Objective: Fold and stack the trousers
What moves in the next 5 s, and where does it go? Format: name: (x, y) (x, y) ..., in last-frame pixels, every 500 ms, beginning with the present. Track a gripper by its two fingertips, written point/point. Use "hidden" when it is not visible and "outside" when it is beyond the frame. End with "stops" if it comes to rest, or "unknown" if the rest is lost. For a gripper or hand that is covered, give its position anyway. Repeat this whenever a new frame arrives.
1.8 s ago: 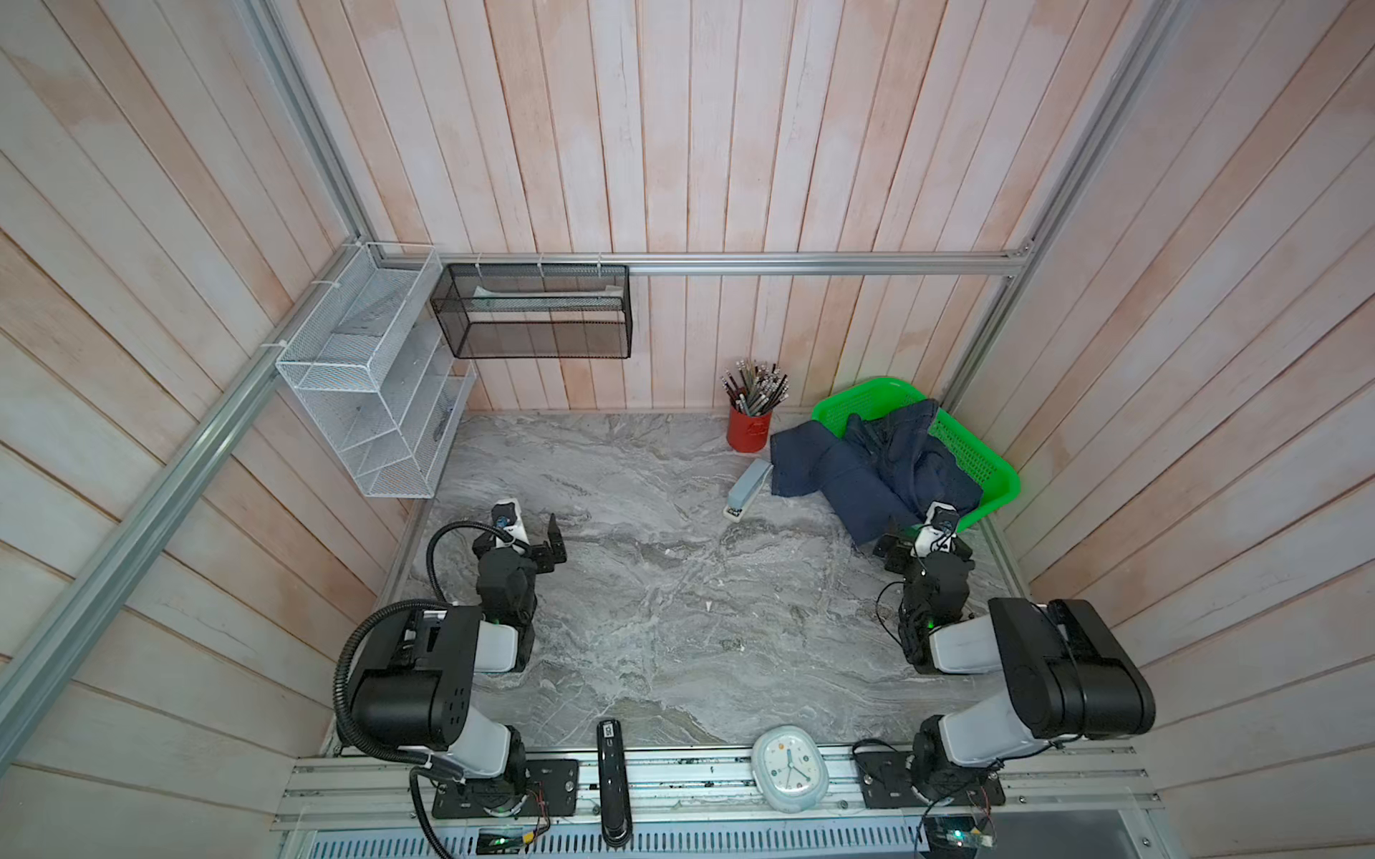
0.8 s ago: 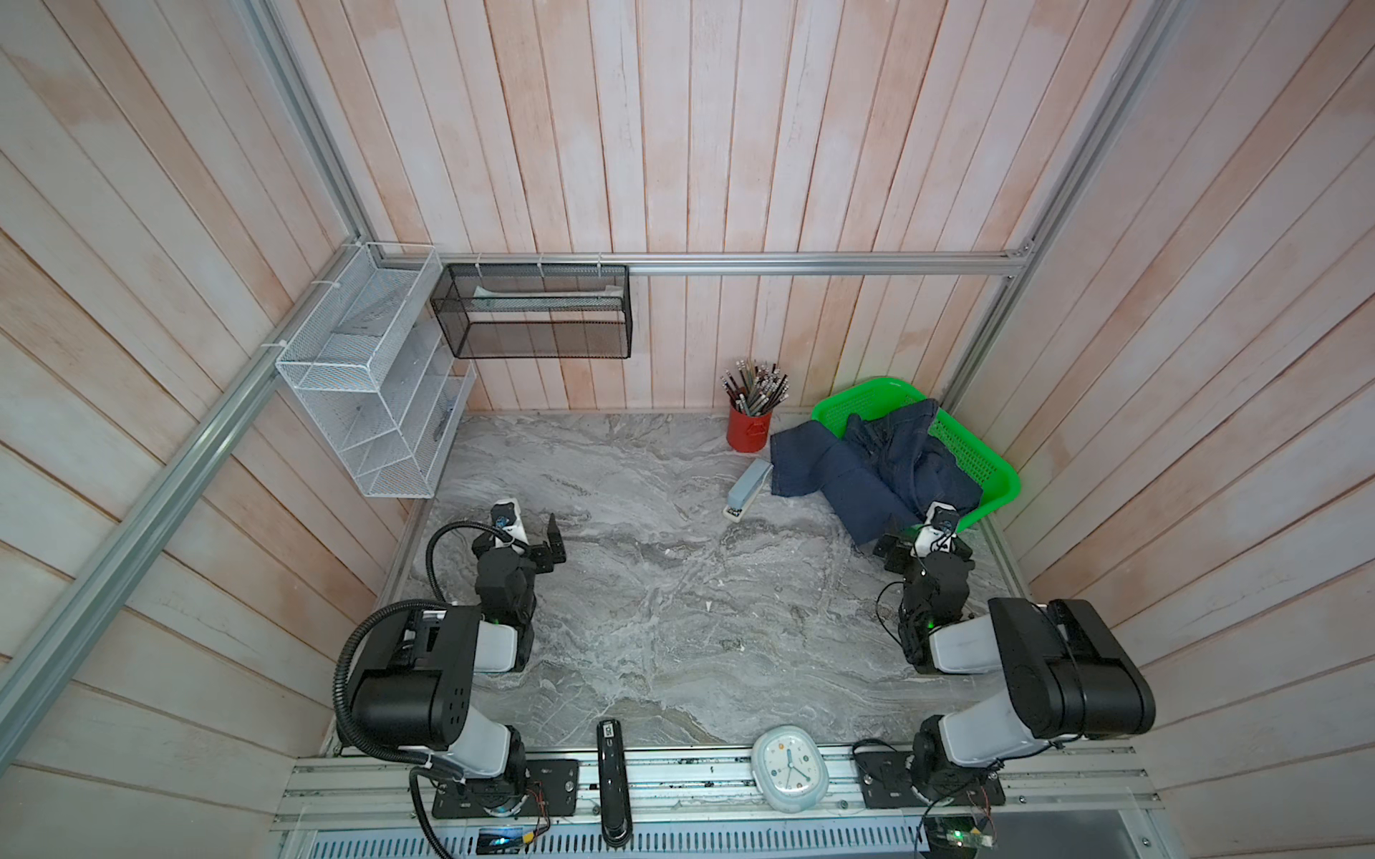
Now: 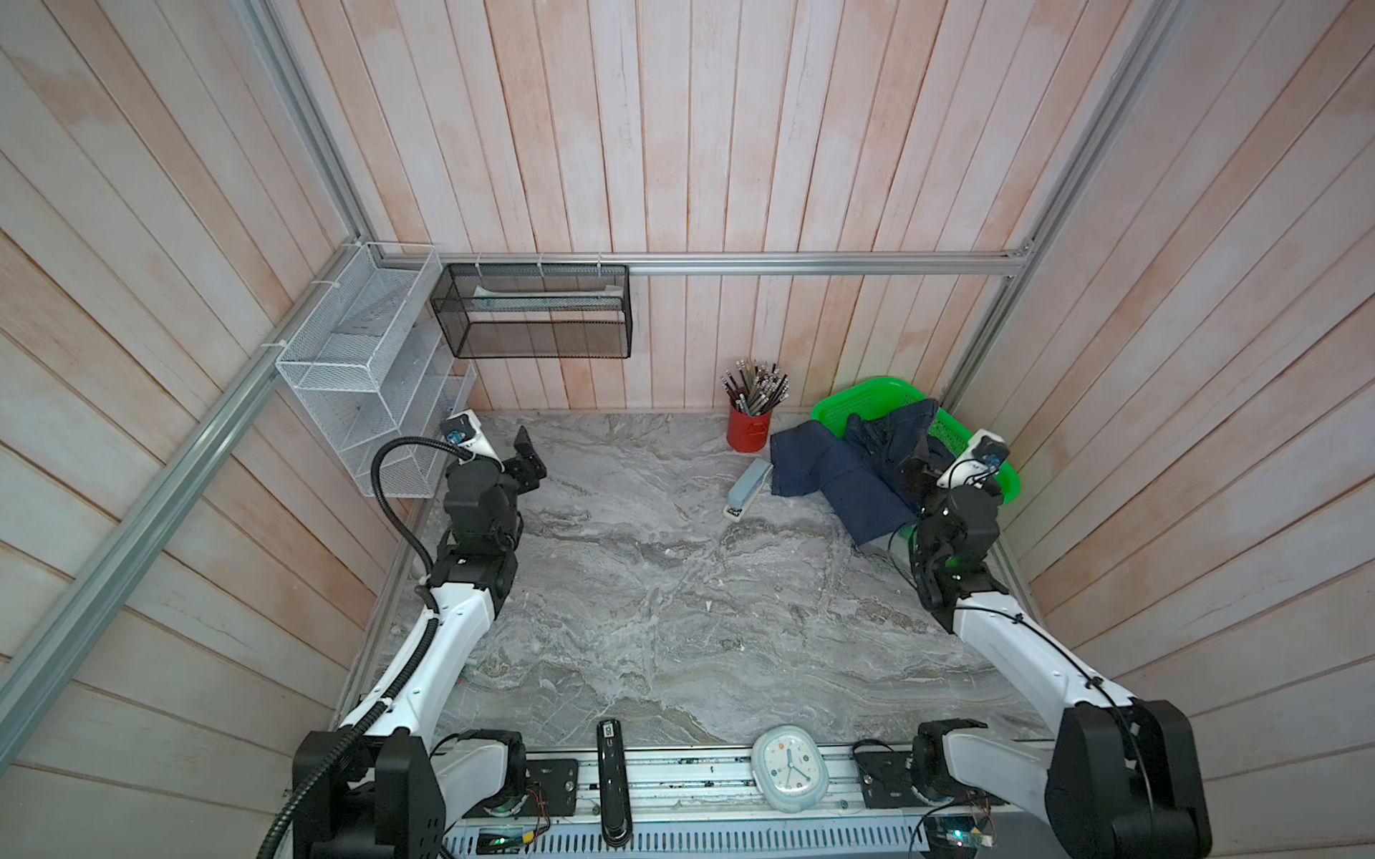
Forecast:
blue denim trousers: (877, 470) (877, 470) (877, 470) (877, 469) (881, 450) (888, 415) (924, 382) (1072, 419) (1112, 455) (926, 500) (819, 533)
robot's left gripper: (479, 447)/(524, 431) (621, 463)/(664, 462) (664, 490)/(705, 492) (666, 491)/(706, 494) (664, 493)/(704, 496) (663, 485)/(702, 489) (668, 486)/(707, 496) (692, 484)/(730, 511) (712, 483)/(754, 531) (714, 479)/(757, 534) (688, 459)/(740, 516)
robot's right gripper: (920, 436)/(970, 457) (916, 409)/(949, 434) (910, 411)/(939, 435) (901, 424)/(917, 436) (915, 359)/(915, 359) (973, 247)/(973, 247) (1041, 186)/(1041, 186) outside outside (882, 220)/(882, 220) (784, 360)/(784, 360)

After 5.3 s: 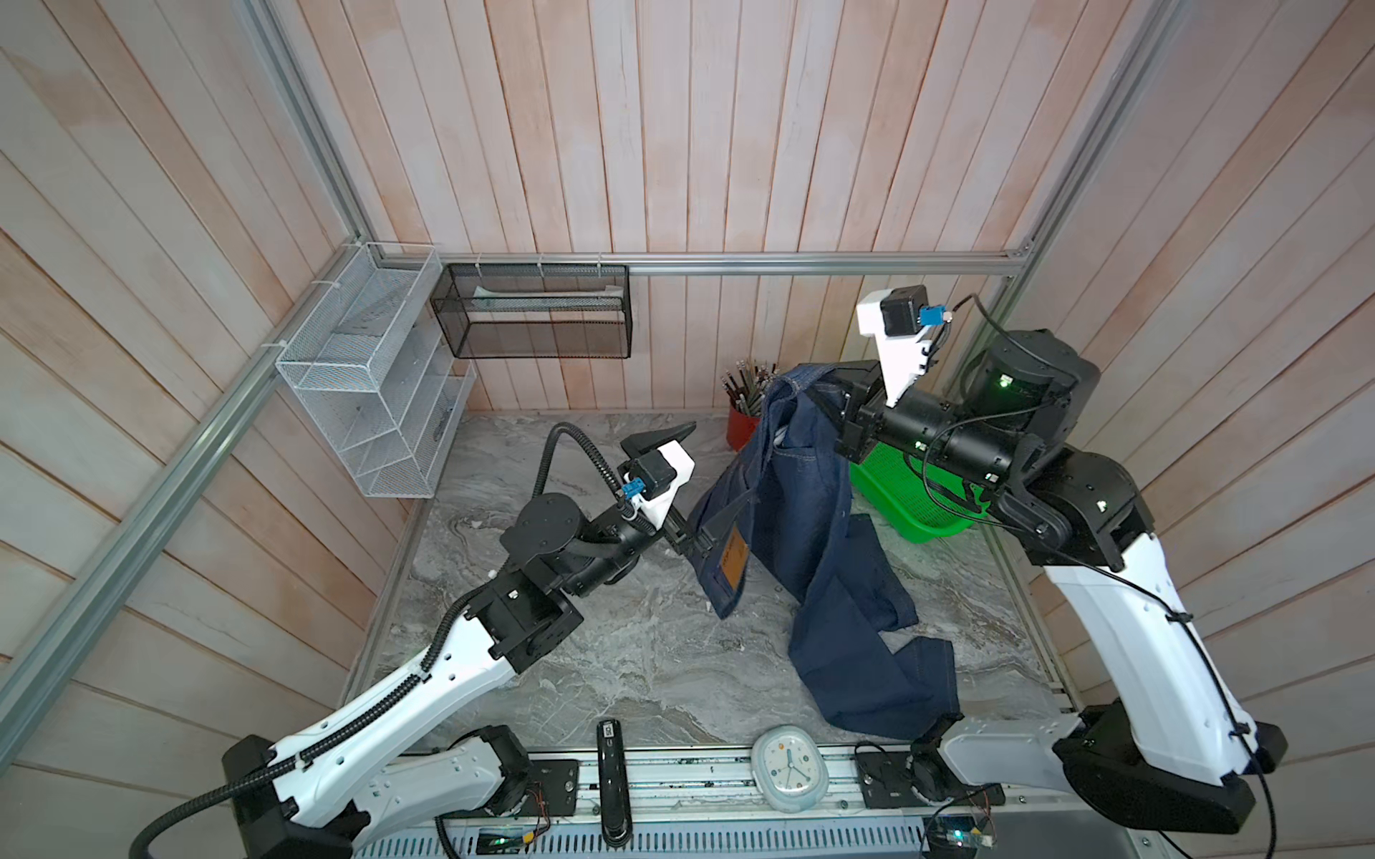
blue denim trousers: (823, 548) (827, 552) (840, 588) (842, 588) (842, 588) (843, 588) (844, 588) (856, 565) (879, 519) (897, 501) (888, 505)
robot's left gripper: (698, 427)/(753, 490) (709, 465)/(755, 525) (680, 464)/(732, 516) (660, 461)/(714, 507) (607, 468)/(668, 507) (610, 479)/(670, 517) (618, 480)/(676, 518) (671, 501)/(718, 537) (734, 519)/(768, 564) (733, 520)/(773, 548) (706, 531)/(746, 539)
robot's right gripper: (794, 374)/(794, 374) (828, 366)/(828, 366) (927, 513)/(937, 520) (880, 473)/(937, 498) (750, 546)/(798, 543) (750, 550)/(786, 542) (774, 548)/(781, 546) (891, 393)/(893, 394) (987, 315)/(989, 315) (1034, 275)/(1035, 276) (1014, 286)/(1016, 287)

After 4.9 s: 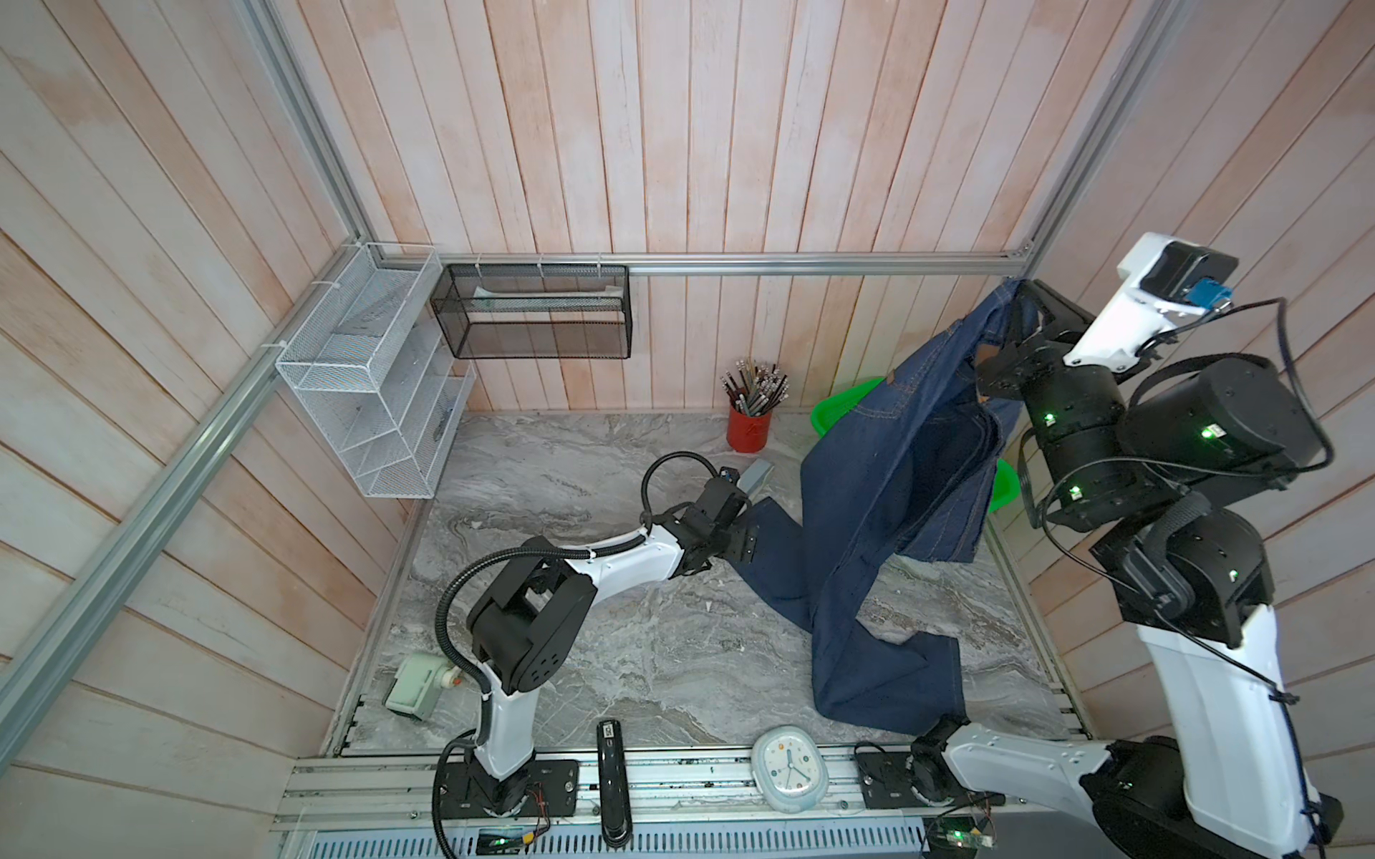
blue denim trousers: (889, 505) (885, 507) (878, 511) (858, 520) (827, 537) (806, 563) (808, 569) (825, 552) (819, 550) (816, 563) (799, 566)
robot's left gripper: (711, 526)/(753, 536) (704, 535)/(736, 539) (716, 540)/(717, 541) (629, 459)/(630, 459) (451, 451)/(452, 450) (372, 499)/(373, 498) (447, 500)/(447, 500) (451, 487)/(451, 487) (388, 490)/(388, 489) (392, 508)/(393, 508) (441, 534)/(441, 534)
robot's right gripper: (1018, 283)/(1020, 283) (1009, 288)/(1011, 288) (1004, 295)/(1006, 296) (1024, 309)/(1026, 309) (1013, 358)/(1015, 358) (974, 451)/(976, 451) (937, 453)/(939, 453) (940, 441)/(941, 441) (1005, 441)/(1006, 442) (994, 474)/(995, 474) (936, 445)/(937, 445)

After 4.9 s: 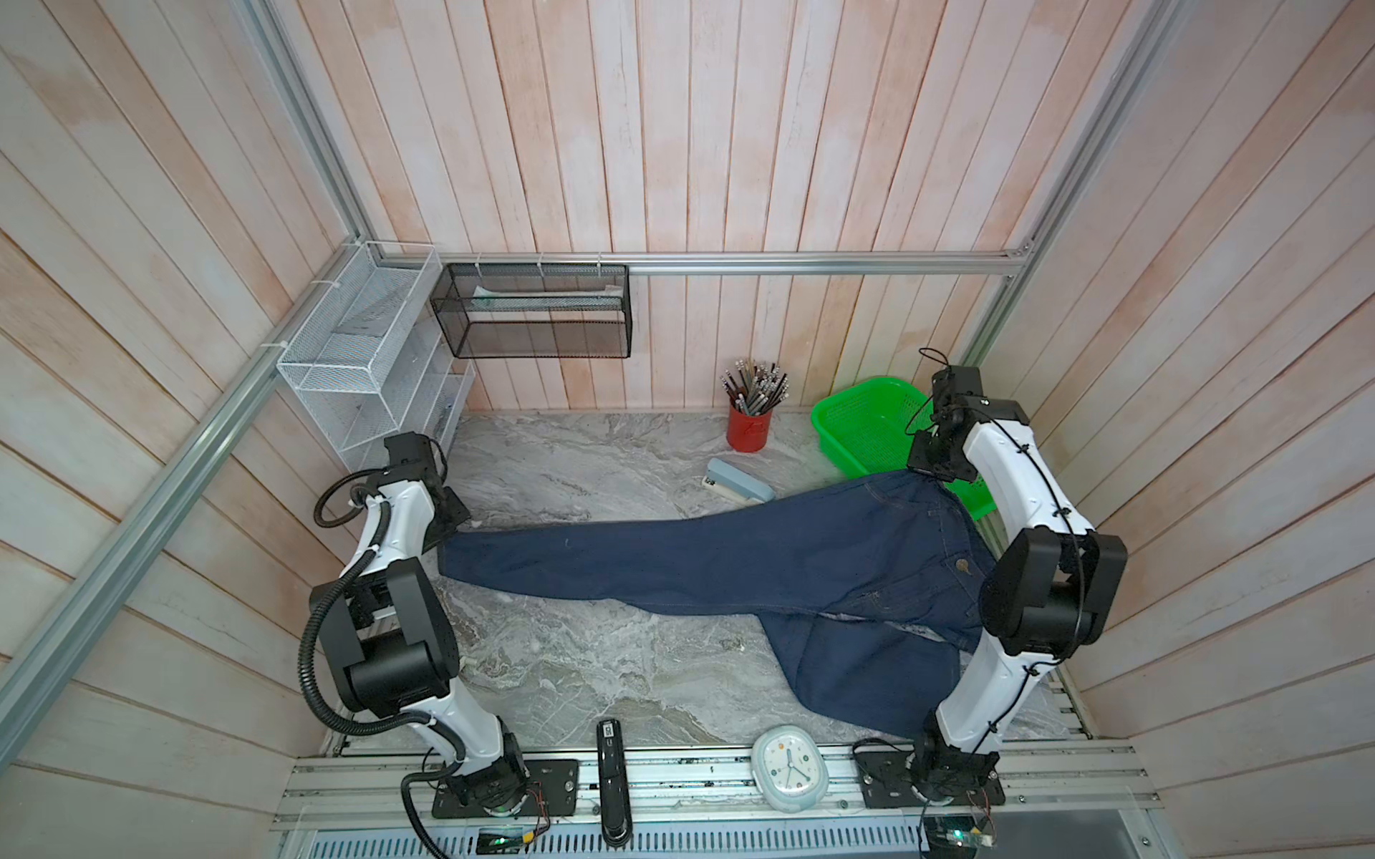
blue denim trousers: (799, 571) (798, 552) (800, 548) (801, 550) (801, 550) (801, 550) (797, 550) (794, 550) (791, 550) (789, 550) (769, 539)
robot's left gripper: (443, 533)/(443, 532) (439, 537)/(439, 537) (429, 543)/(455, 524) (607, 472)/(642, 469) (775, 613)/(818, 626) (795, 636)/(834, 648) (766, 627)/(809, 641) (758, 632)/(759, 633) (732, 629)/(764, 642) (745, 637)/(746, 638) (718, 550)/(719, 551)
robot's right gripper: (932, 471)/(934, 471) (928, 433)/(929, 433) (911, 420)/(950, 428) (926, 404)/(985, 419) (921, 424)/(975, 443) (916, 444)/(968, 463) stops

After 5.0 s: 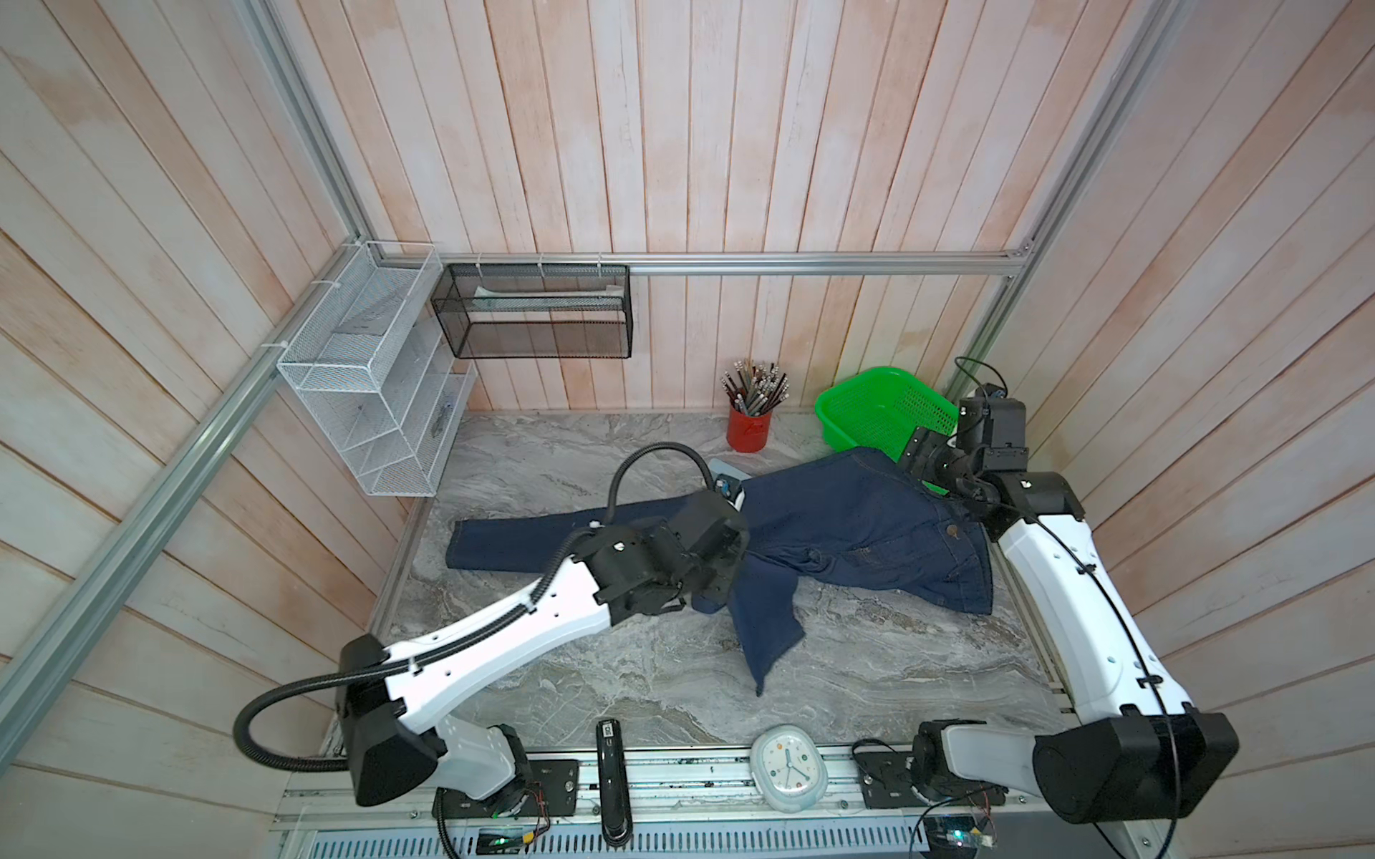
blue denim trousers: (769, 539) (766, 544) (763, 555) (763, 560) (763, 560) (763, 560) (763, 560) (763, 559) (761, 558) (750, 556) (721, 571)
robot's left gripper: (722, 558)/(723, 558) (642, 511)/(643, 511) (634, 556)/(634, 557) (693, 578)/(713, 608) (595, 581)/(655, 581) (593, 639)/(641, 606) (601, 667)/(650, 649) (588, 657)/(631, 649) (582, 622)/(583, 622) (480, 526)/(480, 525) (387, 521)/(388, 520)
robot's right gripper: (910, 443)/(959, 462) (906, 452)/(955, 470) (907, 454)/(956, 472) (906, 452)/(955, 469) (901, 445)/(948, 463) (894, 446)/(938, 464) (890, 448)/(933, 465) (889, 449)/(932, 466) (888, 449)/(931, 466) (882, 444)/(925, 460) (883, 437)/(925, 454)

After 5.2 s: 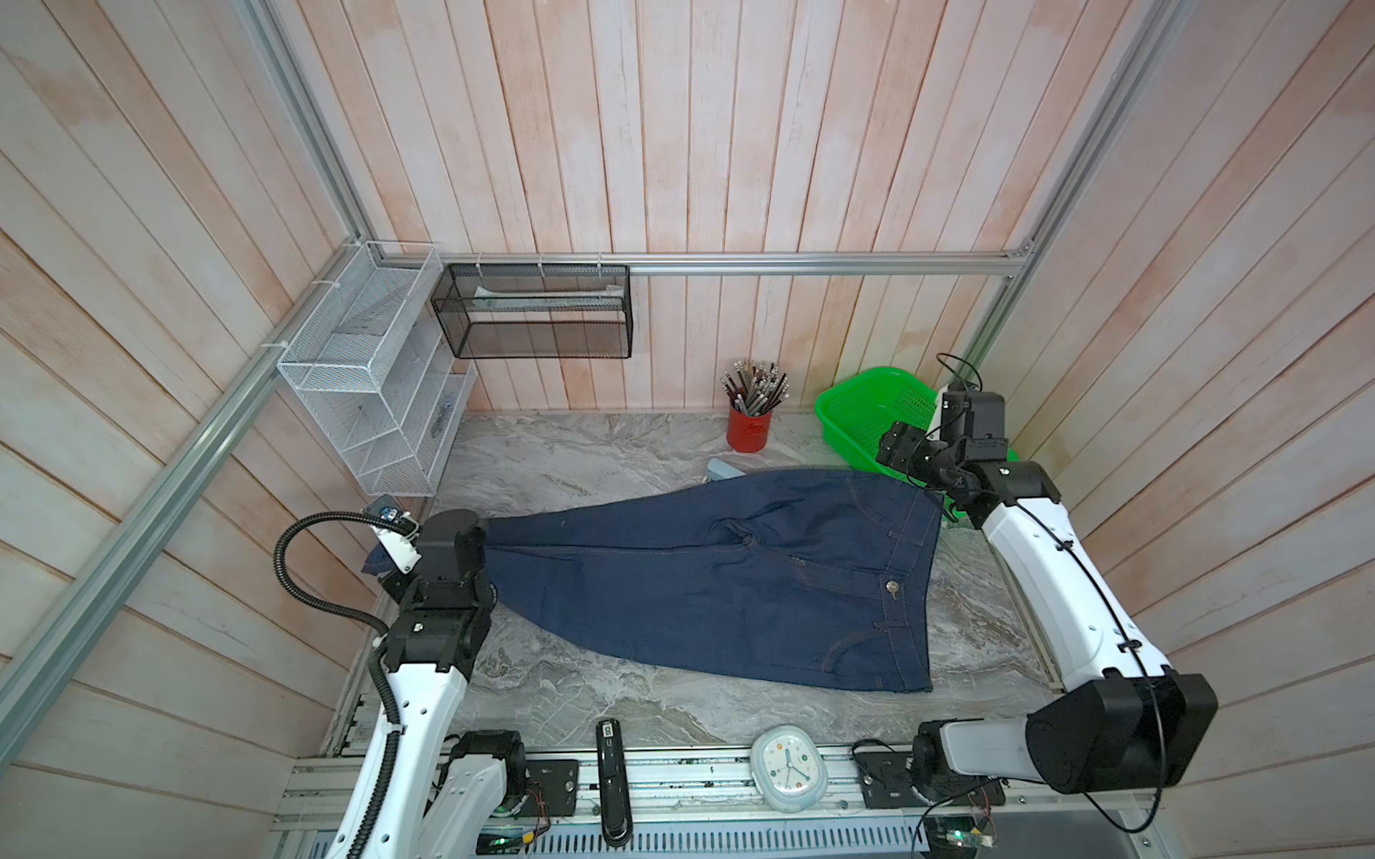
blue denim trousers: (709, 578) (698, 582) (694, 582) (698, 584) (717, 592) (730, 599) stops
robot's left gripper: (396, 545)/(396, 544) (367, 575)/(410, 540) (509, 554)/(539, 538) (524, 619)/(552, 597) (500, 592)/(530, 565) (496, 548)/(525, 529) (492, 544)/(517, 533) (503, 532)/(504, 531) (484, 452)/(485, 452) (475, 462)/(505, 453) (539, 550)/(568, 536)
robot's right gripper: (883, 438)/(925, 455) (883, 457)/(925, 477) (826, 576)/(863, 597) (831, 620)/(868, 645) (890, 631)/(926, 659) (821, 551)/(862, 566) (809, 541)/(849, 555) (810, 539)/(849, 553) (808, 530)/(848, 544) (812, 529)/(852, 543) (796, 588)/(835, 603)

